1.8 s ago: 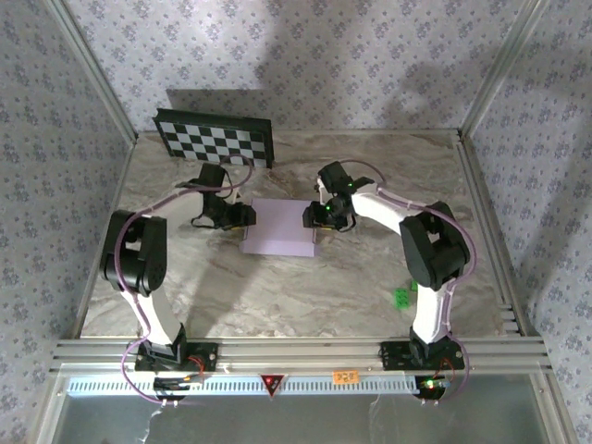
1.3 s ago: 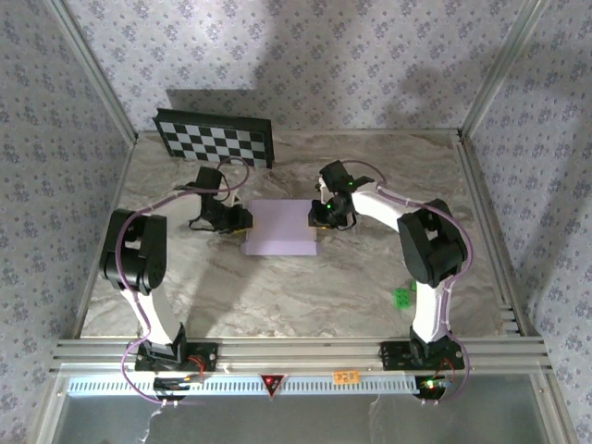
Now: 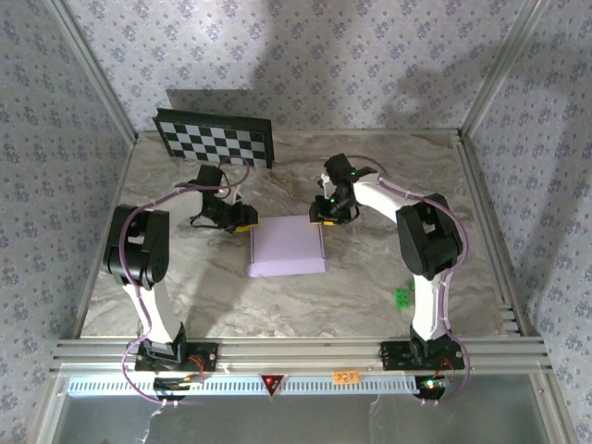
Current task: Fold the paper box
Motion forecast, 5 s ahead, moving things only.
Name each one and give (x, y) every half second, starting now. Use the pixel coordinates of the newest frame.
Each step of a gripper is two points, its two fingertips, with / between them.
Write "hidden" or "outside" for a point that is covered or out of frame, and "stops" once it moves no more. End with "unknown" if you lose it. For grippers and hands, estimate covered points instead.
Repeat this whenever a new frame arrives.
lavender paper box: (287, 246) (291, 261) (289, 263) (289, 263) (289, 263) (289, 263) (289, 263) (289, 263) (288, 262) (287, 259) (286, 256)
robot's left gripper: (250, 227)/(259, 224) (250, 245)/(257, 242) (256, 213)/(269, 215) (272, 226)/(280, 230) (274, 231)/(280, 234) (274, 230)/(281, 233) (275, 231)/(280, 233) (275, 231)/(279, 233) (276, 230)/(279, 231) stops
robot's right gripper: (313, 222)/(322, 223) (314, 232)/(322, 233) (316, 224)/(330, 223) (321, 220)/(334, 216) (321, 219)/(335, 215) (322, 219)/(335, 214) (318, 222)/(330, 216) (304, 245)/(313, 230) (293, 302)/(290, 268) (297, 297)/(294, 263) (295, 291)/(291, 258)

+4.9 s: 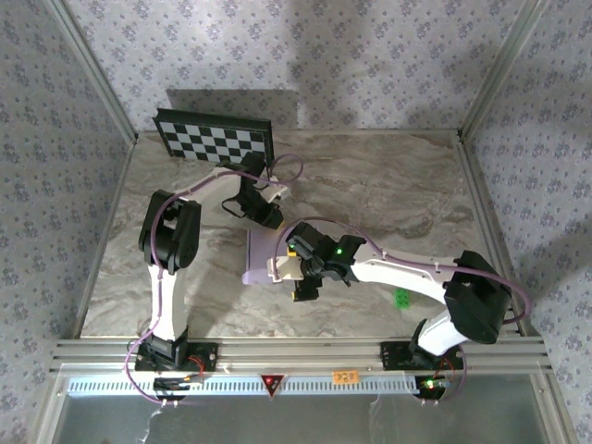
lavender paper box: (286, 257) (286, 249) (287, 242) (288, 238) (291, 239) (295, 243) stops
robot's left gripper: (277, 227)/(279, 228) (277, 225)/(280, 226) (278, 225)/(281, 227) (275, 225)/(280, 227) (250, 190)/(262, 193) (240, 209)/(255, 211) (240, 213)/(256, 216) (247, 228)/(262, 230) (250, 233)/(261, 234) (251, 236)/(260, 236) (254, 238)/(259, 238)
robot's right gripper: (294, 291)/(291, 258) (291, 282)/(288, 251) (287, 262)/(284, 234) (287, 239)/(286, 227) (298, 243)/(297, 231) (299, 251)/(299, 231) (299, 227)/(308, 204) (331, 216)/(353, 214) (329, 230)/(346, 231) (330, 232)/(341, 233) (331, 231)/(337, 232)

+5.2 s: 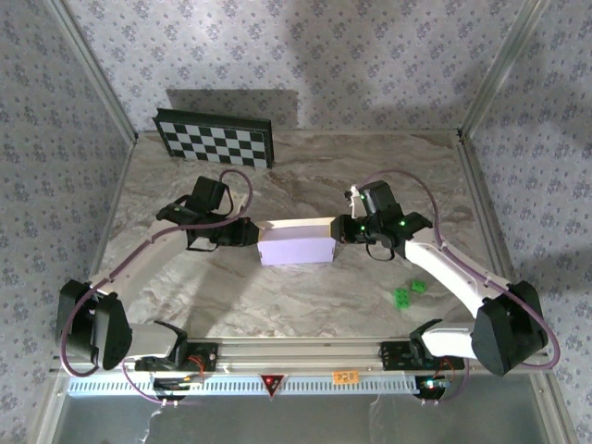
robot's left gripper: (256, 238)/(258, 238) (243, 233)/(258, 234) (271, 200)/(286, 215) (290, 223)/(298, 241) (293, 230)/(298, 244) (293, 230)/(297, 244) (295, 231)/(298, 248) (293, 229)/(296, 248) (291, 236)/(293, 249) stops
robot's right gripper: (332, 231)/(335, 231) (332, 231)/(334, 231) (331, 231)/(334, 231) (331, 232)/(333, 232) (330, 232)/(333, 232) (331, 232)/(333, 232) (331, 232)/(333, 232) (331, 232)/(333, 232) (330, 232)/(333, 232) (330, 227)/(342, 226) (337, 227)/(346, 225)

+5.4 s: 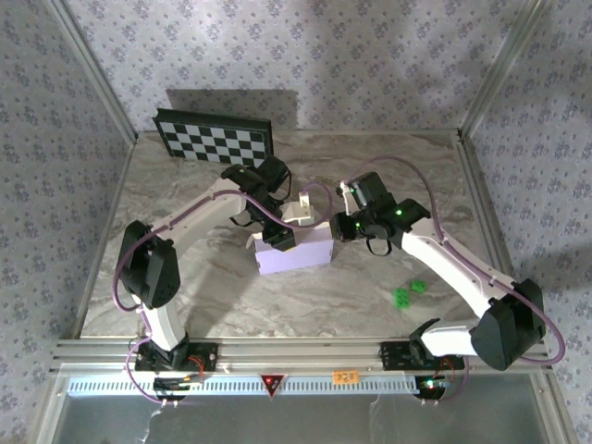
robot's left gripper: (291, 237)/(292, 247) (291, 237)/(292, 247) (290, 238)/(292, 248) (289, 238)/(291, 248) (289, 236)/(291, 247) (284, 217)/(289, 233) (236, 215)/(253, 225) (233, 235)/(247, 239) (244, 240)/(246, 240) (248, 235)/(249, 235) (251, 234)/(252, 234)
robot's right gripper: (334, 228)/(340, 227) (332, 228)/(334, 227) stops

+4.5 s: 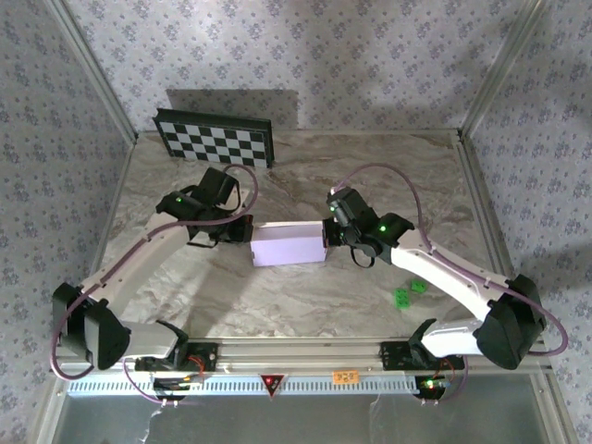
robot's left gripper: (248, 235)/(249, 235) (251, 234)/(252, 234) (249, 233)/(253, 233) (247, 231)/(254, 231) (245, 229)/(253, 229) (240, 233)/(250, 233) (245, 235)/(246, 235) (247, 236)/(248, 236) (244, 235)/(244, 235) (245, 230)/(246, 230) (253, 216)/(254, 216)

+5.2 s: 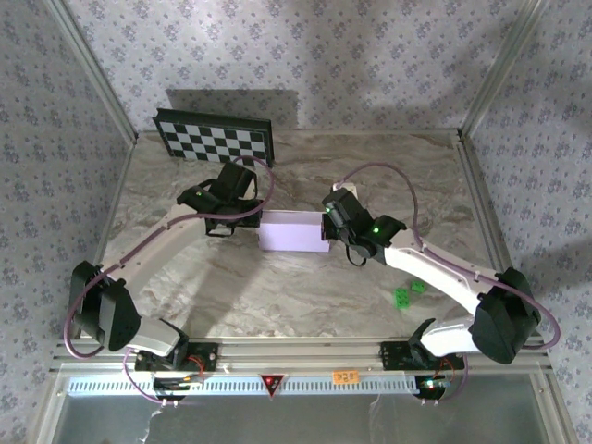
robot's left gripper: (253, 215)/(255, 215) (244, 195)/(252, 195) (252, 203)/(258, 203) (254, 212)/(258, 212) (252, 219)/(257, 219) (252, 220)/(257, 220) (250, 215)/(255, 215) (257, 221)/(258, 221) (258, 227)/(258, 227) (258, 231)/(258, 231) (260, 221)/(260, 221)
robot's right gripper: (332, 219)/(332, 219) (332, 218)/(332, 218) (332, 218)/(333, 218) (332, 219)/(333, 219) (328, 213)/(337, 213) (317, 207)/(321, 207) (319, 214)/(322, 214) (319, 214)/(322, 214) (318, 208)/(321, 208) (324, 220)/(327, 220) (324, 212)/(327, 212)

